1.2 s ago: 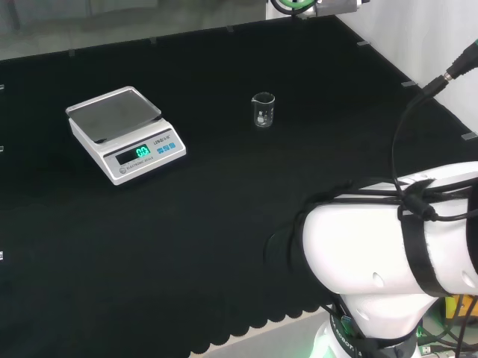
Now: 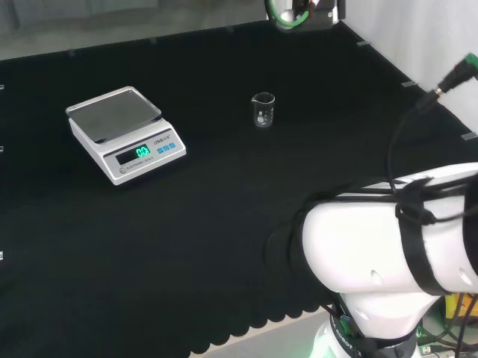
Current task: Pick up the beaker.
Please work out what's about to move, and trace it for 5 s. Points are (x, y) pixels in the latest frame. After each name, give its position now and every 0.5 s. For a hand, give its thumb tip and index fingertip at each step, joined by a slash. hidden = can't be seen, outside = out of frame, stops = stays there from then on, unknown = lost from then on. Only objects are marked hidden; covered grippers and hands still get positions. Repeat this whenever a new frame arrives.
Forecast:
small glass beaker: (263, 110) (263, 110) (263, 110) (263, 110) (263, 110) (263, 110) (263, 110) (262, 111) (262, 113) (261, 107) (261, 91)
five-fingered robot hand: outside outside (215, 39)/(248, 12) (228, 54)/(258, 28) (240, 69)/(269, 44) (241, 84)/(269, 61) (241, 98)/(268, 78) (243, 107)/(268, 88) (246, 115)/(269, 96) (248, 113)/(269, 95) (247, 97)/(268, 78)

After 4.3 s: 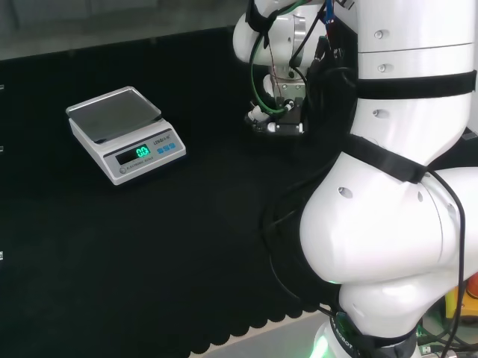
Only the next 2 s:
small glass beaker: (261, 113) (261, 97) (261, 82) (260, 43) (246, 28)
five-fingered robot hand: (248, 119)/(269, 101) (247, 103)/(269, 85) (247, 87)/(268, 68) (245, 49)/(268, 30) (229, 35)/(252, 14)

